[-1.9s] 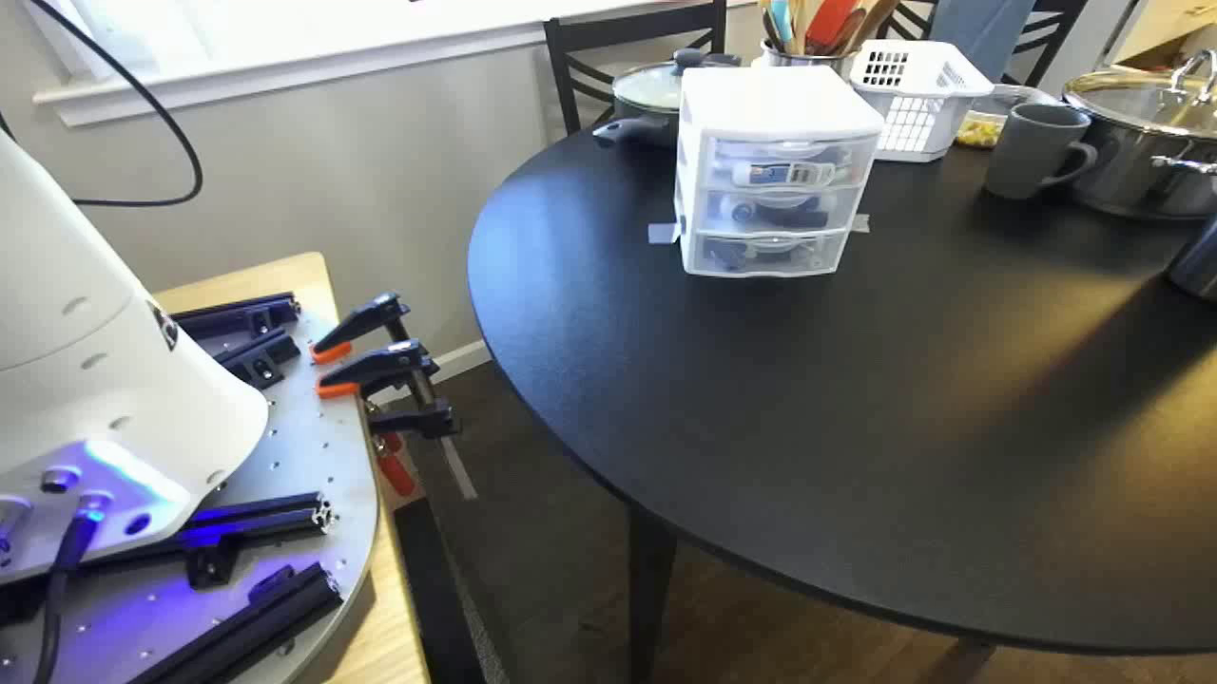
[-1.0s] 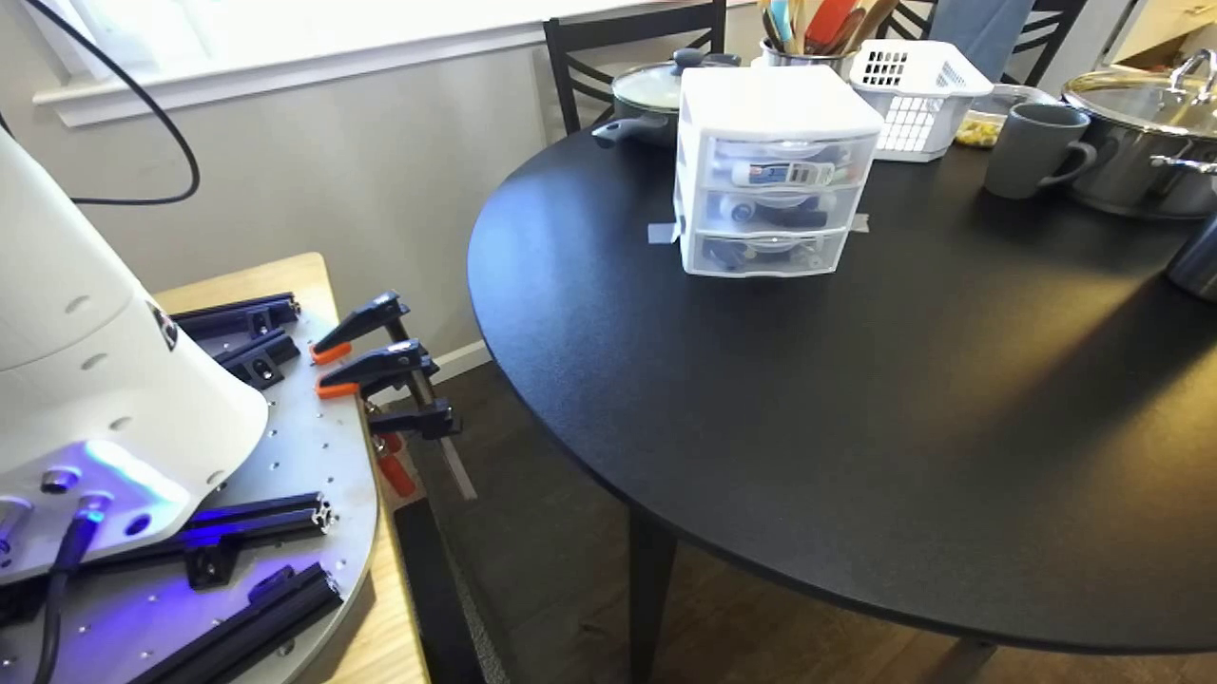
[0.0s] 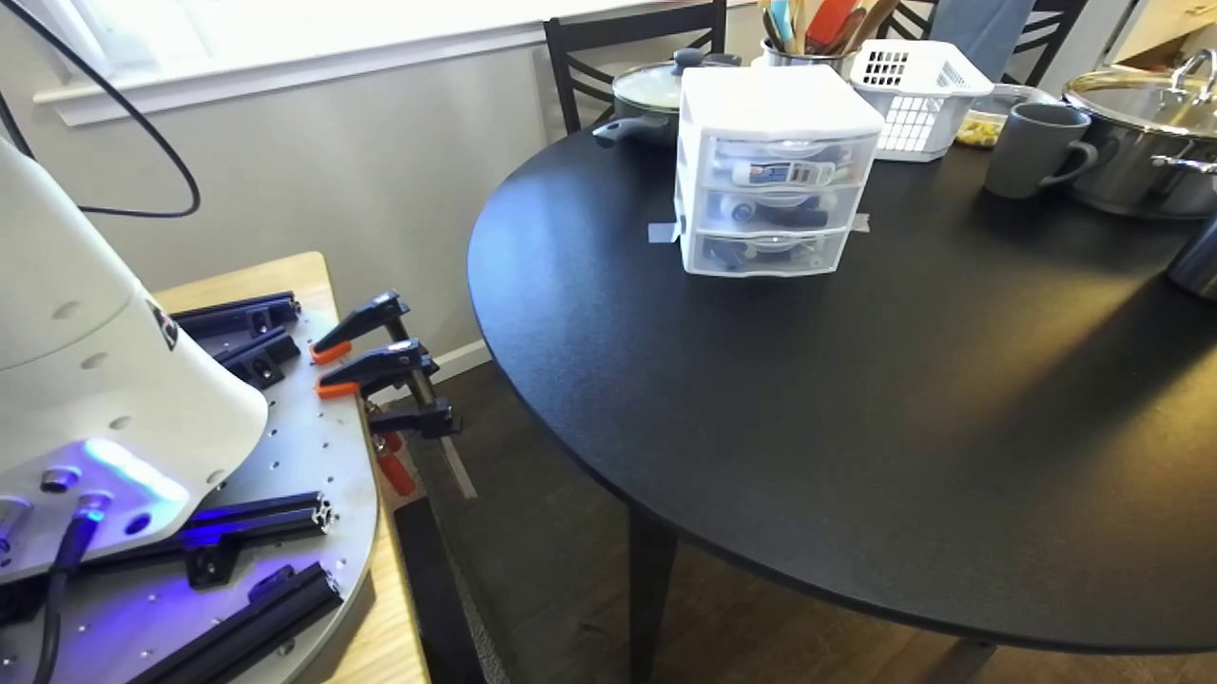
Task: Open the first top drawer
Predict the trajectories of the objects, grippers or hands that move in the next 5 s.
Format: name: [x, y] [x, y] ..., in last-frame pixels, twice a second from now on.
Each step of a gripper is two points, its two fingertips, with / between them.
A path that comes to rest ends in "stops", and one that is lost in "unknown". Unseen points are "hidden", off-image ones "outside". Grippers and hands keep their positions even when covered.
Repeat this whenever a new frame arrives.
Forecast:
gripper: outside outside outside outside outside [642, 63]/outside [696, 128]/outside [723, 172]/[744, 52] [765, 149]/[781, 32] [767, 156]/[784, 42] [757, 188]/[767, 90]

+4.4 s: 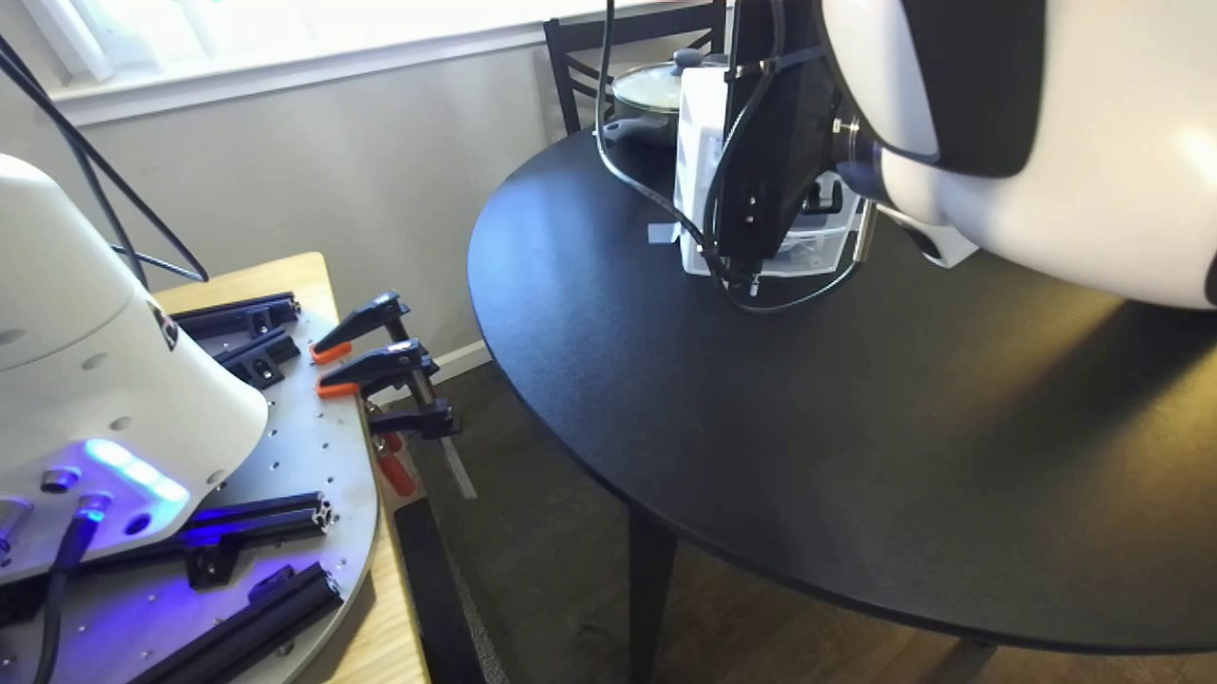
clear plastic drawer: [778, 139] [778, 139] [778, 139] [778, 139] [778, 139] [778, 139] [778, 139] [782, 145] [791, 158] [797, 164] [799, 166]
gripper: [767, 156]/[784, 43] [755, 173]/[766, 70] [774, 209]/[786, 116] [785, 199]/[802, 116] [779, 201]/[797, 128] [792, 173]/[799, 146] [793, 156]/[796, 145] [804, 165]/[807, 153] [814, 178]/[817, 165] [820, 192]/[821, 179] [824, 197]/[825, 185]

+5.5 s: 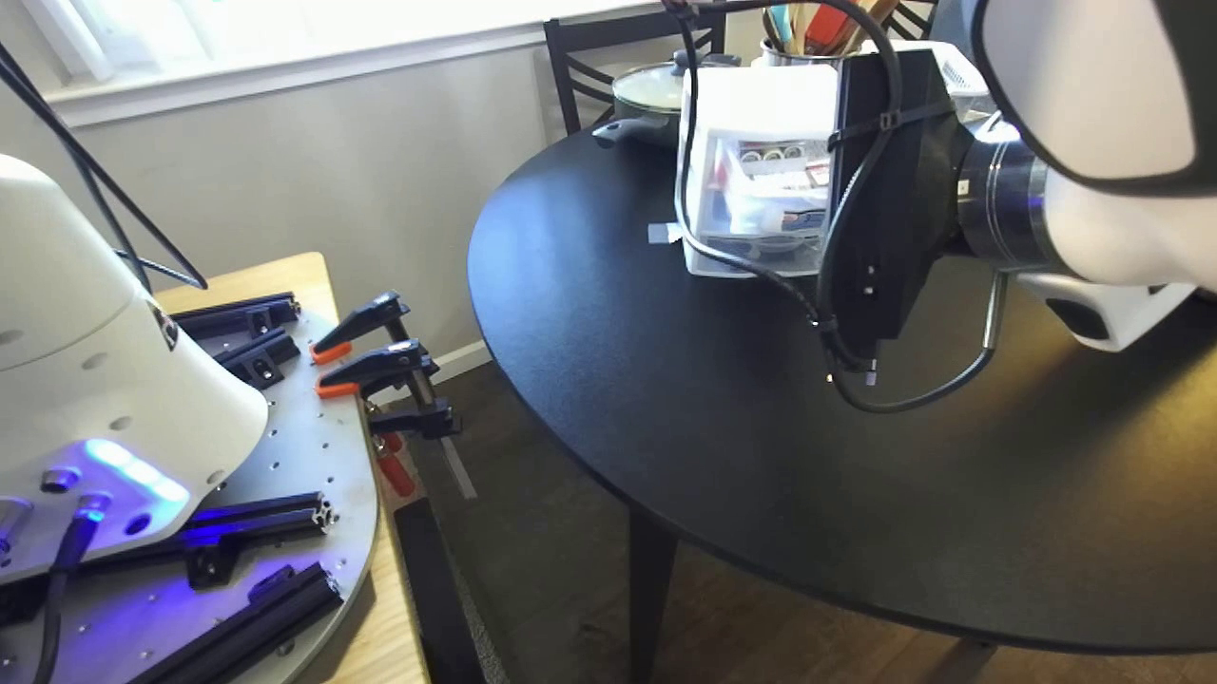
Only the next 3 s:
clear plastic drawer: [804, 173] [814, 185] [822, 194] stops
gripper: [839, 212]/[841, 199] [864, 250]/[866, 236] [890, 273]/[891, 259] [945, 327]/[947, 280] [1030, 302]/[1016, 192] [1098, 160]/[1061, 21] [1101, 146]/[1062, 6]

